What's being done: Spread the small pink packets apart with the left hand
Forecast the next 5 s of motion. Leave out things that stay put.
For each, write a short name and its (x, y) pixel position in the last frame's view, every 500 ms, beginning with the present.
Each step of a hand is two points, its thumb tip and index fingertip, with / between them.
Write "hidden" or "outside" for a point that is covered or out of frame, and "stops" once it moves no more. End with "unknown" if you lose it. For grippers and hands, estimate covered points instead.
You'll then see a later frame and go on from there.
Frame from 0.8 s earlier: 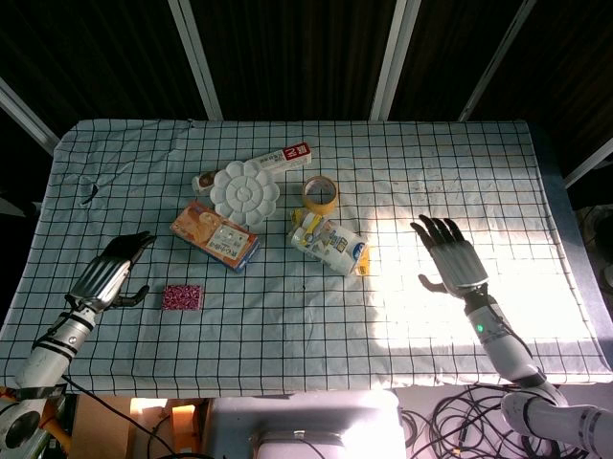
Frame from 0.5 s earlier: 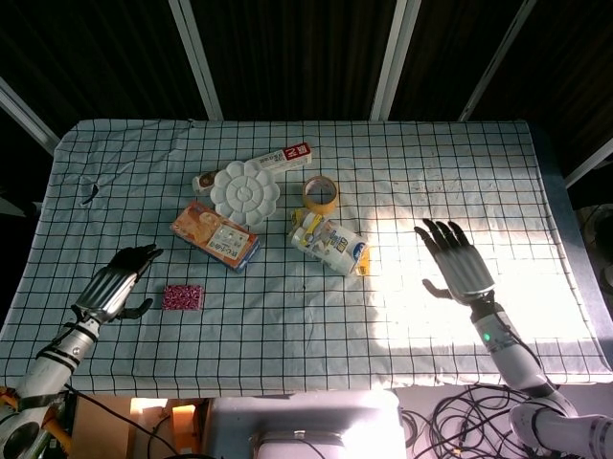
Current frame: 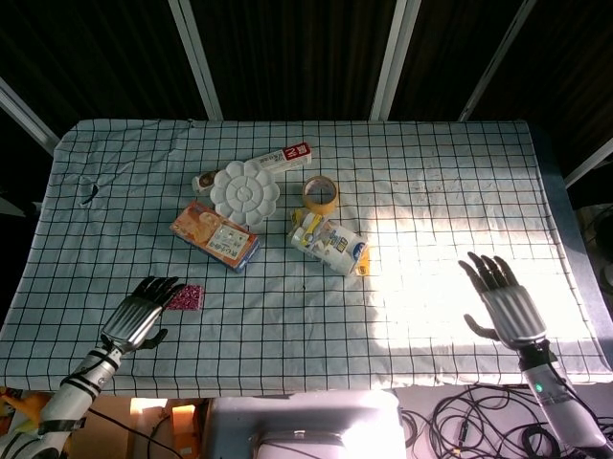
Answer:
pink patterned packet: (182, 297) (182, 297) (183, 299) (183, 299) (165, 293) (140, 294) (133, 293) stops
left robot hand: (166, 330)/(185, 284) (171, 321)/(187, 281) (176, 316)/(188, 283) (177, 313)/(187, 283) (162, 307)/(172, 277) (139, 307)/(147, 273) (138, 313)/(147, 271) (159, 320)/(172, 276) (169, 320)/(184, 281) (173, 318)/(185, 285) (175, 315)/(185, 284)
right robot hand: (466, 315)/(459, 261) (472, 320)/(466, 267) (474, 323)/(468, 270) (473, 324)/(467, 271) (473, 326)/(466, 272) (471, 327)/(465, 274) stops

